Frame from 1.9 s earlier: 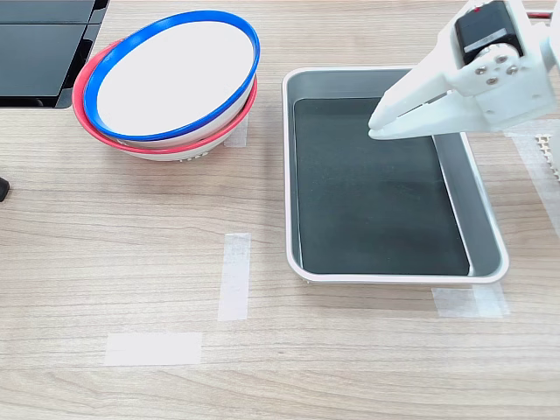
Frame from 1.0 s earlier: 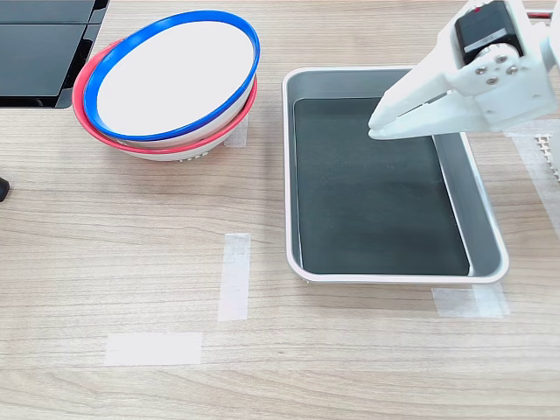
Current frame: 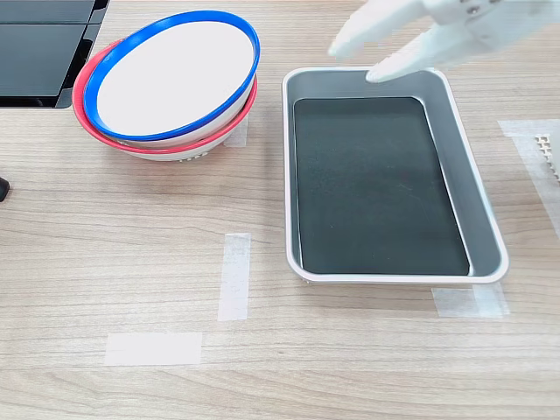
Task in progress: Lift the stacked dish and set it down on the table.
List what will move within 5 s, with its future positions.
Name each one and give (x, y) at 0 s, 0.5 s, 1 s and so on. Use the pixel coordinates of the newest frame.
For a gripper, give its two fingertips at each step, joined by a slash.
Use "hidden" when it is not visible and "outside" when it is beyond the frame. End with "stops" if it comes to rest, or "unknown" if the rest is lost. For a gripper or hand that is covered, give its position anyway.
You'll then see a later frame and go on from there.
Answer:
white bowl with blue rim: (172, 81) (172, 81) (170, 80) (150, 79) (147, 80) (156, 83) (163, 86) (158, 84) (150, 76) (146, 70) (126, 60)
white robot gripper: (332, 54)/(367, 79) (236, 31)/(287, 57) (216, 51)/(251, 75) (224, 51)/(240, 65) (227, 48)/(237, 56) (227, 47)/(252, 58) (225, 48)/(261, 62) (213, 57)/(247, 73) (197, 49)/(234, 73) (197, 52)/(227, 81) (197, 39)/(212, 70)

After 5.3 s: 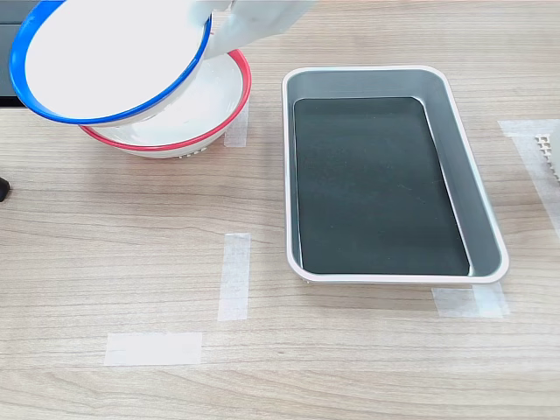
white bowl with blue rim: (110, 52) (104, 79) (121, 184) (143, 249) (147, 264) (154, 263) stops
white robot gripper: (193, 25)/(200, 59) (200, 49)/(208, 74) (224, 129)/(233, 154) (233, 199)/(242, 206) (233, 209)/(245, 215) (237, 189)/(258, 190) (249, 124)/(276, 124) outside (315, 42)/(313, 52) (337, 83)/(336, 92) (365, 133)/(365, 142)

